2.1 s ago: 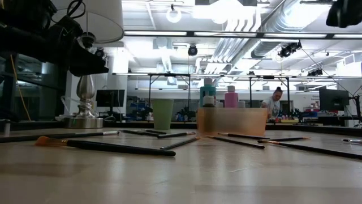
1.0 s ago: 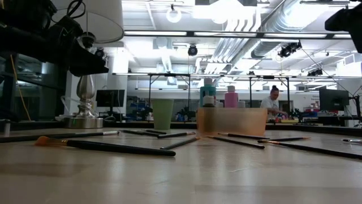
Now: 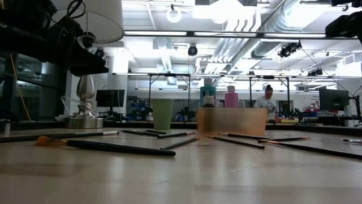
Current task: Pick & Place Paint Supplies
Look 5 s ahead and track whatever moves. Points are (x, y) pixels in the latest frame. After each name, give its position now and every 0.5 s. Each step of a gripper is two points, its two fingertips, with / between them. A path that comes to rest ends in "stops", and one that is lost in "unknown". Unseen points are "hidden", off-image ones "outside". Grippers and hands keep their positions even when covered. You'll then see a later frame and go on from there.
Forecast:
pink paint bottle: hidden hidden (361, 76) (289, 54) (242, 77) (233, 94) (227, 105) stops
robot's right gripper: outside outside outside (296, 20)/(294, 26) (246, 49)/(247, 51) (229, 73)/(234, 75) (225, 83)/(229, 84) (223, 82)/(231, 84) (231, 64)/(240, 68) (267, 53)/(275, 59) (308, 62)/(319, 69)

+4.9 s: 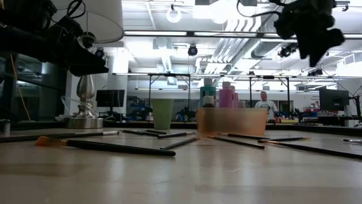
black paintbrush with silver ferrule: (360, 142) (360, 142) (360, 142) (360, 142) (360, 142) (360, 142) (360, 142) (361, 142) (356, 135) (329, 98) (256, 51)
robot's right gripper: (302, 59)/(311, 66) (323, 78)/(339, 82) (329, 100)/(350, 103) (328, 131)/(349, 131) (339, 148)/(359, 147) (338, 148)/(351, 148) (344, 149)/(350, 148) (351, 149)/(352, 149) (342, 143)/(342, 143) (301, 94)/(301, 94) (243, 33)/(243, 33)

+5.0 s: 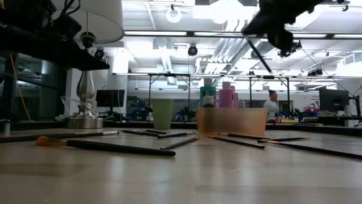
black paintbrush with silver ferrule: (256, 51) (235, 23) (214, 20) (193, 18) (192, 16) (190, 13) (186, 27) (181, 45) (175, 63) (164, 89) (164, 95)
robot's left gripper: (110, 64)/(107, 61) (111, 59)/(110, 52) (112, 48)/(116, 31) (156, 17)/outside (188, 15)/outside (195, 10)/outside (196, 3)/(196, 2) (191, 24)/(191, 24) (179, 56)/(180, 56) (167, 75)/(168, 75) (167, 81)/(170, 80)
robot's right gripper: (243, 33)/(243, 33) (230, 3)/(230, 4) outside outside outside outside outside outside/(197, 6) outside/(210, 10) stops

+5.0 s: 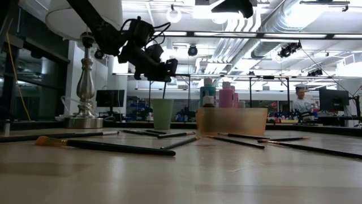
robot's left gripper: (167, 81)/(170, 80) (164, 78)/(173, 77) (164, 79)/(174, 77) (163, 82)/(172, 82) (164, 81)/(173, 82) (170, 57)/(177, 52) (171, 53)/(176, 45) (170, 57)/(174, 49) stops
robot's right gripper: outside/(211, 10) outside/(211, 10) outside/(211, 11) outside/(211, 11) outside/(211, 11) (227, 17)/(230, 30) (297, 61)/(287, 67) (311, 105)/(293, 106) (319, 138)/(298, 136) (319, 145)/(305, 143) (318, 144)/(313, 143)

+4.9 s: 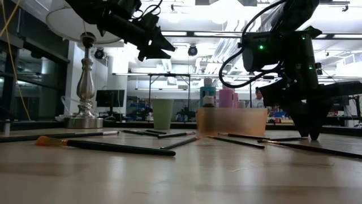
thin black paintbrush with orange tip: (284, 139) (280, 137) (267, 125) (236, 84) (203, 53) (179, 39) (173, 40) (175, 42) (169, 40) (161, 39) (161, 43)
black paintbrush with gold ferrule: (244, 136) (226, 137) (218, 138) stops
robot's left gripper: (170, 57)/(174, 49) (170, 57)/(174, 49) (170, 57)/(174, 49) (173, 52)/(177, 40) (173, 41)/(174, 23) (176, 30)/(176, 10) (177, 36)/(178, 17) (178, 32)/(177, 13) (175, 46)/(176, 28) (173, 44)/(174, 26) (173, 37)/(173, 36)
robot's right gripper: (318, 144)/(311, 143) (320, 144)/(320, 144) (305, 125)/(305, 125) (272, 83)/(272, 83) (227, 49)/(227, 49) (198, 33)/(198, 33) (194, 32)/(194, 32) (196, 35)/(196, 35) (194, 31)/(194, 31) (191, 30)/(191, 30) (190, 30)/(190, 30)

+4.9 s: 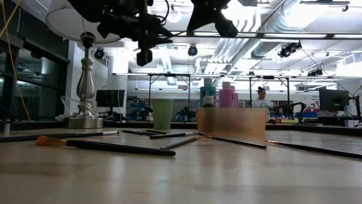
thin black paintbrush with orange tip: (160, 41) (163, 51) (165, 61) (165, 71) (164, 80) (164, 89) (163, 101) (162, 111) stops
robot's left gripper: (173, 39)/(173, 34) (174, 40)/(174, 40) (170, 59)/(170, 59) (172, 63)/(172, 63) (168, 78)/(168, 78) (165, 83)/(166, 83) (164, 89)/(166, 89) (162, 88)/(168, 87) (170, 63)/(175, 60) (168, 46)/(172, 41) (172, 42)/(175, 37)
robot's right gripper: (190, 30)/(189, 30) (190, 30)/(190, 30) (211, 52)/(217, 50) (214, 55)/(222, 53) (213, 55)/(222, 53) (214, 55)/(221, 53) (214, 55)/(221, 53) (214, 55)/(221, 53) (233, 53)/(242, 62) (258, 80)/(274, 86) (262, 107)/(278, 114)

